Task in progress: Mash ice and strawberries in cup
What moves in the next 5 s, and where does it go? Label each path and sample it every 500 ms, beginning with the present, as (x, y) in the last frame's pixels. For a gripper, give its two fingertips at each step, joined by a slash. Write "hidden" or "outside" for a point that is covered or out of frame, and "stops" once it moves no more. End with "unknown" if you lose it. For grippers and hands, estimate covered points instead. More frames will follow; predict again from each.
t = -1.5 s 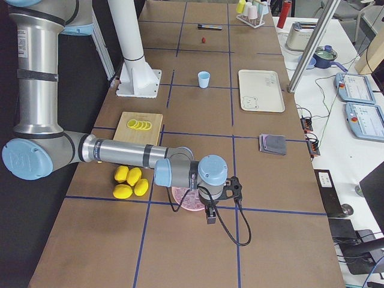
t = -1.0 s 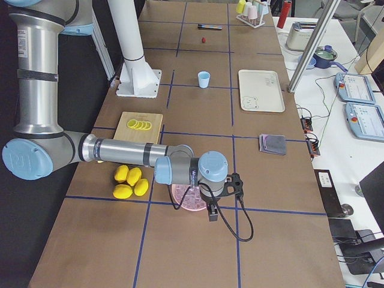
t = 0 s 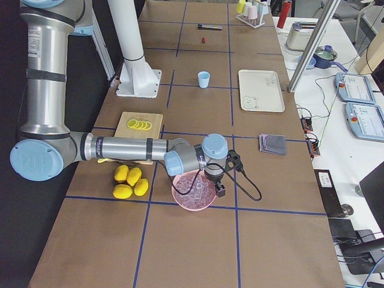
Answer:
clear ice cube: (208, 194) (208, 194) (208, 193) (211, 184) (214, 175) (218, 166) (218, 139) (216, 110) (207, 79) (204, 72) (202, 69)
robot's right gripper: (210, 175)/(218, 193) (206, 171)/(213, 188) (199, 175)/(205, 191) (197, 179)/(201, 191) (200, 181)/(202, 185) (212, 162)/(214, 166) (218, 133)/(220, 137) (215, 105)/(216, 108) (207, 77)/(208, 80) (202, 67)/(202, 69) (203, 68)/(202, 70)

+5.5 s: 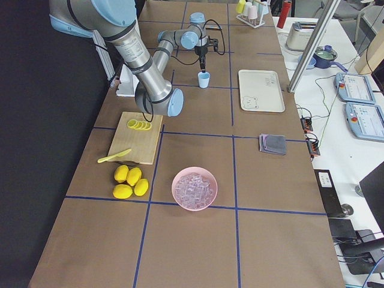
robot's right gripper: (204, 67)/(204, 73) (205, 64)/(205, 73) (211, 75)/(213, 85) (211, 101)/(216, 112) (203, 129)/(211, 143) (191, 155)/(199, 170) (188, 172)/(195, 188) (188, 179)/(194, 193) stops

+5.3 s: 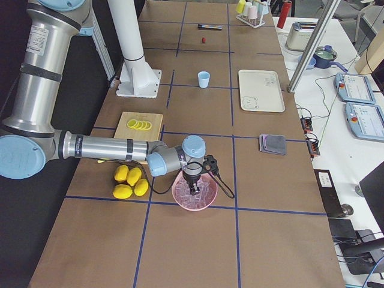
clear ice cube: (195, 194) (202, 173) (209, 153) (214, 130) (211, 100) (207, 70) hidden hidden hidden hidden hidden
robot's right gripper: (189, 182)/(193, 193) (191, 184)/(192, 188) (199, 157)/(201, 161) (214, 120)/(215, 124) (213, 86)/(213, 89) (208, 69)/(207, 71) (204, 69)/(203, 71) (203, 69)/(202, 74) (204, 67)/(203, 75) (209, 80)/(211, 89) (215, 102)/(220, 114)

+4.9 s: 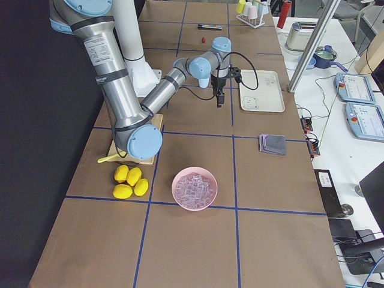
clear ice cube: (195, 203) (195, 203) (195, 203) (195, 203) (195, 203) (195, 203) (195, 203) (195, 203) (195, 202) (196, 199) (197, 192)
robot's right gripper: (215, 95)/(219, 107) (208, 132)/(216, 146) (194, 161)/(203, 177) (189, 182)/(197, 200) (191, 187)/(196, 204) (190, 187)/(195, 202) (189, 188)/(194, 203) (189, 190)/(194, 203) (190, 191)/(194, 204) (191, 196)/(192, 200) (193, 188)/(194, 193)

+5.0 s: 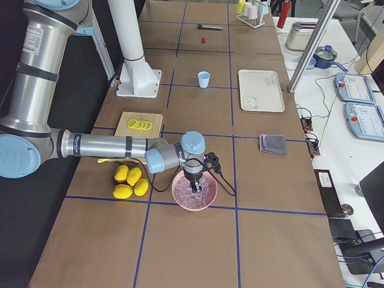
clear ice cube: (197, 191) (205, 163) (212, 134) (214, 105) (212, 88) (208, 78) (204, 69) hidden hidden hidden hidden
robot's right gripper: (193, 186)/(195, 191) (197, 160)/(199, 164) (209, 132)/(210, 136) (213, 102)/(214, 105) (212, 75)/(212, 78) (206, 65)/(205, 67) (203, 68)/(203, 70) (204, 64)/(202, 72) (221, 65)/(220, 75) (236, 87)/(240, 98) (230, 128)/(237, 144)

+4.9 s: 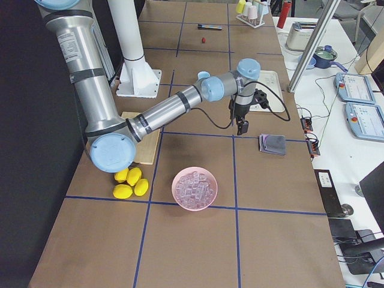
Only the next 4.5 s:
robot's left gripper: outside outside outside/(218, 4) (217, 14)/(215, 19) (211, 28)/(209, 34) (207, 35)/(205, 41) (205, 37)/(203, 42) (203, 39)/(202, 43) (203, 38)/(202, 40) (203, 33)/(203, 35)
robot's right gripper: (232, 119)/(239, 133) (209, 167)/(215, 186) (191, 185)/(194, 207) stops

